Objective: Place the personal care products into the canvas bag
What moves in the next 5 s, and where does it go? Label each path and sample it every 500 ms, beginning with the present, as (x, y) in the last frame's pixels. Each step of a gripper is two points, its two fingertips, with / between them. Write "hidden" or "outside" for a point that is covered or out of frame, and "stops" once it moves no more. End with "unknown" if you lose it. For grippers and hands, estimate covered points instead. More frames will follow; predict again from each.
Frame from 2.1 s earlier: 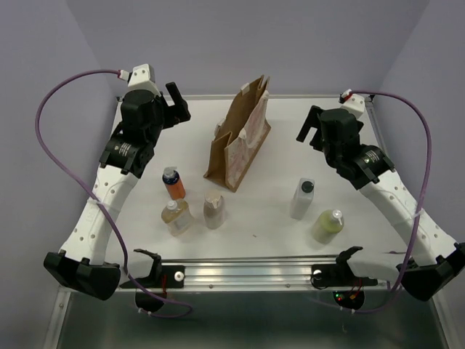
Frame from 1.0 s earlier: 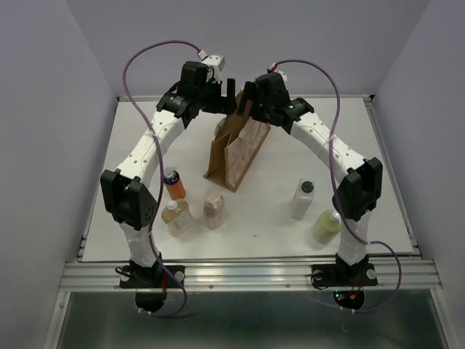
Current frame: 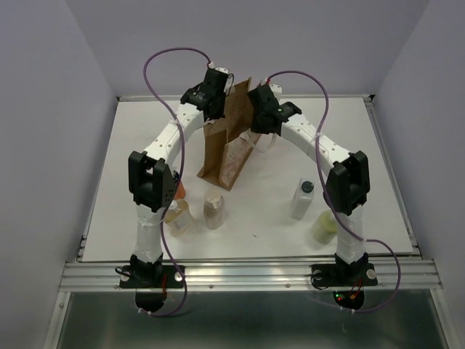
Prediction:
brown canvas bag: (232, 136) (221, 128) (220, 127) (229, 143) stops
yellow-green bottle: (328, 226) (328, 226) (328, 226) (328, 226) (328, 226) (328, 226) (328, 226) (328, 226) (328, 226) (329, 224) (338, 214)
robot's left gripper: (214, 114)/(214, 114) (170, 104)/(170, 104) (177, 104)/(177, 104) (185, 114)/(203, 115) (178, 96)/(204, 97) (180, 113)/(206, 113) (176, 109)/(202, 109) (180, 111)/(206, 111) (180, 112)/(207, 112) stops
robot's right gripper: (260, 129)/(260, 129) (279, 124)/(279, 124) (274, 128)/(274, 128) (257, 143)/(273, 144) (250, 124)/(276, 125) (303, 158)/(332, 166) (316, 185)/(345, 196) (326, 201)/(354, 214) (321, 217)/(349, 229) (318, 220)/(344, 230) (328, 211)/(352, 219)

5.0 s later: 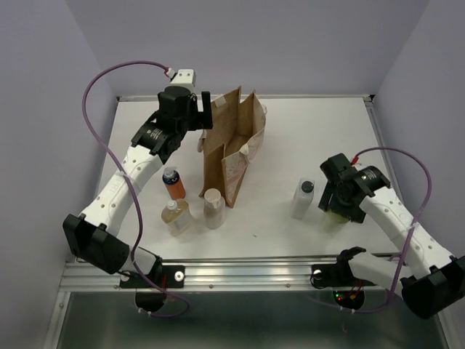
yellow-green bottle: (338, 214) (328, 147) (271, 121) (230, 131) (226, 145) (225, 153) (222, 162) (221, 164) (220, 167) stops
robot's left gripper: (182, 114)/(208, 114) (185, 119)/(211, 119) (195, 122)/(209, 122) (205, 121)/(205, 121) stops
robot's right gripper: (328, 210)/(352, 219) (322, 144)/(348, 149) (237, 104)/(259, 99) (227, 126)/(248, 119) (217, 156)/(234, 149) (217, 165)/(232, 157) (221, 176)/(236, 166) (222, 177)/(236, 166) (223, 156)/(244, 143) (246, 106)/(276, 98) (295, 163)/(326, 167)

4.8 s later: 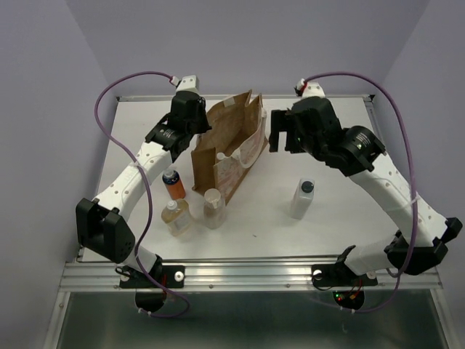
white bottle with black cap: (302, 198) (302, 198) (302, 198) (302, 198) (293, 180) (256, 127) (246, 130) (245, 136) (239, 137) (233, 140) hidden
robot's right gripper: (271, 137)/(301, 136) (296, 182)/(325, 188) (294, 192)/(322, 200) (299, 189)/(314, 194) (293, 164)/(308, 165) (254, 100)/(268, 101) (240, 121)/(254, 123) (238, 125)/(252, 126) (235, 130)/(248, 127) (227, 143)/(237, 135) (227, 154)/(236, 146)

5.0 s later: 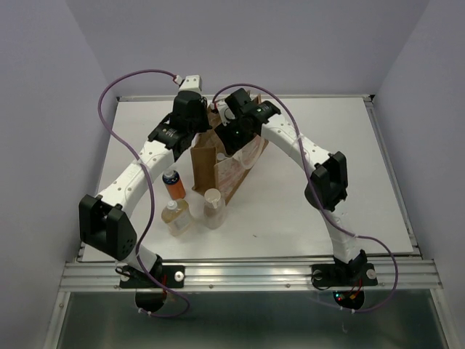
robot's right gripper: (227, 154)/(236, 146) (226, 155)/(234, 148) (225, 156)/(240, 145) (223, 132)/(243, 118) (232, 149)/(241, 122) (230, 216)/(223, 189) (215, 212)/(213, 184) (215, 217)/(209, 191) (214, 220)/(207, 199) (210, 220)/(202, 202) (206, 213)/(207, 195)

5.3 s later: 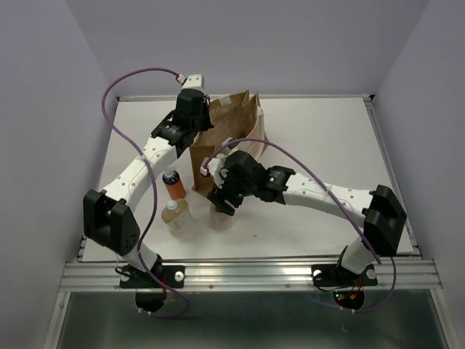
beige pump bottle: (222, 210) (223, 190) (217, 135) (235, 113) hidden hidden hidden hidden hidden hidden (242, 137)
robot's right gripper: (215, 210)/(221, 193) (217, 189)/(228, 172) (216, 134)/(233, 115) (227, 104)/(246, 91) (232, 108)/(250, 98) (236, 111)/(254, 102) (234, 126)/(251, 117) (236, 133)/(252, 127) (237, 135)/(254, 130) (233, 135)/(256, 128) (232, 113)/(257, 105)

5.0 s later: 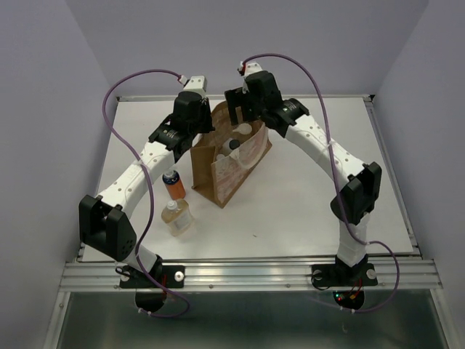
robot's left gripper: (211, 118)/(211, 118) (210, 118)/(210, 118) (209, 118)/(209, 118) (209, 118)/(209, 118) (210, 118)/(210, 118) (202, 121)/(204, 121) (177, 128)/(203, 122) (165, 178)/(192, 178) (167, 198)/(192, 197) (166, 210)/(191, 209) (173, 214)/(189, 214)
robot's right gripper: (232, 113)/(257, 105) (230, 115)/(253, 101) (244, 116)/(271, 113) (248, 131)/(273, 132) (259, 137)/(259, 137) (263, 138)/(263, 138) (261, 139)/(261, 139) (258, 140)/(258, 140) (256, 141)/(256, 141) stops

